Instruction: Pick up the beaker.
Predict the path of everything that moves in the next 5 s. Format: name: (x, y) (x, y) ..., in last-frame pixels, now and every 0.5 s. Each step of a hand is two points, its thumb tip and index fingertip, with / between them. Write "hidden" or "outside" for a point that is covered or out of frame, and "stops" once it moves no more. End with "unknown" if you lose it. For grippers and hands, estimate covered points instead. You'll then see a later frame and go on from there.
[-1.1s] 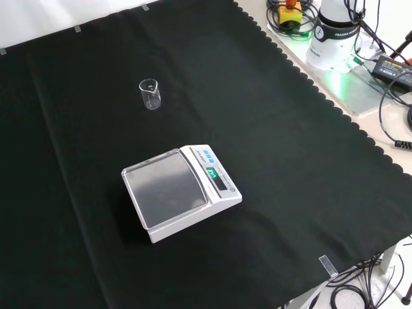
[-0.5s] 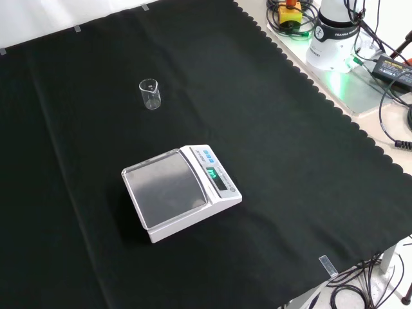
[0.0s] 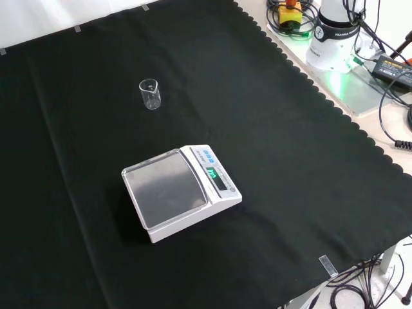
clear glass beaker: (150, 94) (150, 94) (150, 94) (150, 94) (150, 94) (150, 94) (150, 94) (150, 94) (154, 95) (160, 95) (163, 92)
white and black robot hand: outside (191, 14)/(142, 0) (178, 29)/(127, 14) (163, 51)/(114, 35) (159, 68)/(115, 53) (155, 86)/(117, 71) (157, 99)/(121, 85) (166, 105)/(128, 92) (170, 102)/(137, 92) (174, 95)/(145, 90) (177, 94)/(147, 84)

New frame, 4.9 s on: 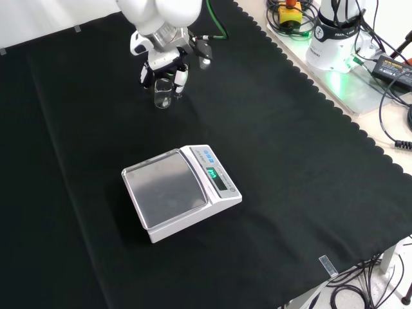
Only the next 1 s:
clear glass beaker: (164, 93) (161, 84) (159, 70)
white and black robot hand: (178, 97)/(147, 86) (174, 86)/(145, 76) (173, 71)/(140, 64)

